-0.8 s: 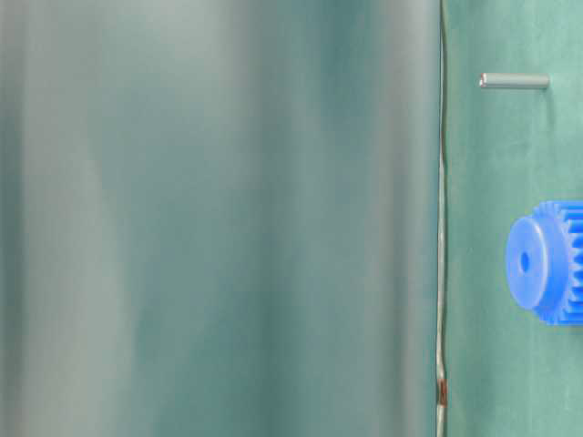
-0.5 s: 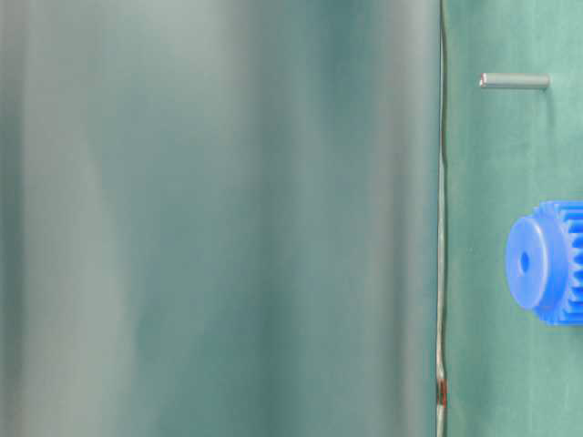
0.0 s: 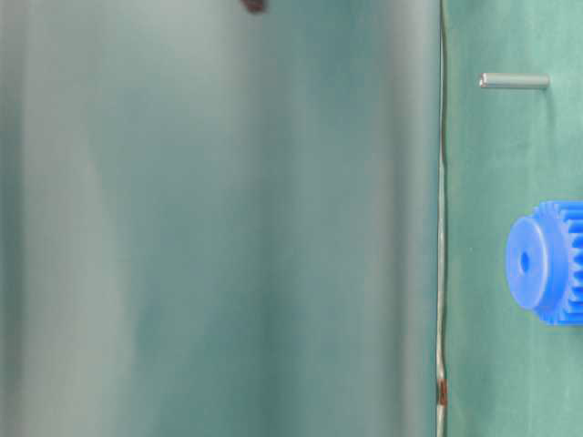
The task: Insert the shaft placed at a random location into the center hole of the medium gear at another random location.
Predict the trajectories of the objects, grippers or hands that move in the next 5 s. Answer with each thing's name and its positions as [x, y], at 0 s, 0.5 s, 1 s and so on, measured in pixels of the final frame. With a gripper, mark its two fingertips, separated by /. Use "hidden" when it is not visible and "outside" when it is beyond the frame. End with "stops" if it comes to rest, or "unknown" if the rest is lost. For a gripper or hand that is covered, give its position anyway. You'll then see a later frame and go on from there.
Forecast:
metal shaft: [515, 81] [515, 81] [515, 81] [515, 81] [512, 82] [462, 87] [443, 85] [443, 103] [450, 183] [455, 250] [468, 262]
black robot gripper: outside outside [484, 90]/[462, 83] [491, 95]/[476, 90] [486, 94]/[479, 92] [435, 99]/[430, 97] [416, 99]/[411, 96] [415, 115]/[410, 111] [420, 198]/[415, 193] [423, 268]/[419, 262] [435, 280]/[431, 275]

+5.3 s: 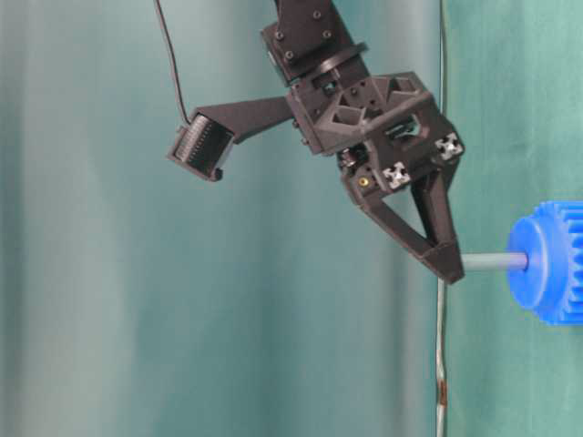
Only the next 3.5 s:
metal shaft: [489, 261] [518, 263] [545, 262] hidden hidden hidden [551, 261] [551, 261]
black robot gripper: [456, 280]/[451, 274] [486, 282]/[479, 277] [513, 281]/[506, 275] [524, 284]/[507, 274] [532, 289]/[501, 272] [503, 289]/[470, 270] [417, 279]/[400, 263] [366, 271]/[362, 257]

